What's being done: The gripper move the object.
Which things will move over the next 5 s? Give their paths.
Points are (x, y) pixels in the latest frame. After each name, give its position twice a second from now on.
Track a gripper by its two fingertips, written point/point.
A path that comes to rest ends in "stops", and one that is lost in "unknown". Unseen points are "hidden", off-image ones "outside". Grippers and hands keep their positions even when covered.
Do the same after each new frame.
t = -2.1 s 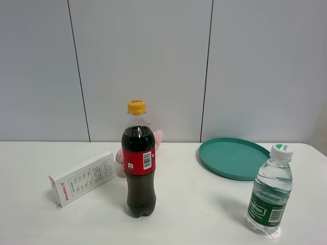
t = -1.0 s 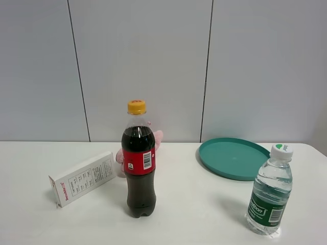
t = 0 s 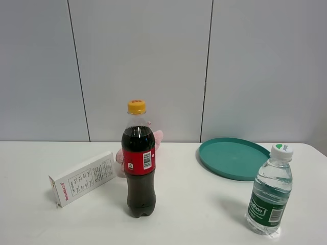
black robot gripper: outside outside (69, 70)/(93, 70) (101, 71)/(129, 70) (133, 72)/(164, 71) (110, 90)/(136, 92) (87, 108)/(107, 113) (80, 125)/(98, 131) (108, 134)/(126, 141) (121, 148)/(138, 159) (130, 140)/(146, 151)

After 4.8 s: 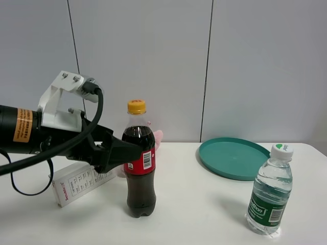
cola bottle with yellow cap: (139, 162) (139, 162) (139, 162) (139, 162) (150, 146) (183, 100) (218, 66) (215, 91) (220, 103) (229, 106) (234, 114)
black robot gripper: (125, 141)/(141, 153) (137, 137)/(153, 148) (147, 149)/(162, 161) (148, 151)/(160, 161) (159, 137)/(168, 145) (192, 94)/(201, 97) (226, 60)/(236, 61) (219, 84)/(237, 87) (223, 96)/(245, 98) (232, 100)/(255, 103) (237, 108)/(260, 113)

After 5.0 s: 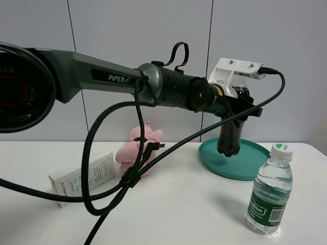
cola bottle with yellow cap: (235, 113) (232, 122) (230, 128) stops
black robot gripper: (237, 108)/(261, 112) (234, 114)/(259, 119) (231, 114)/(258, 120) (232, 95)/(260, 100) (223, 65)/(250, 71) (143, 35)/(175, 44) (22, 18)/(56, 26) outside outside outside outside

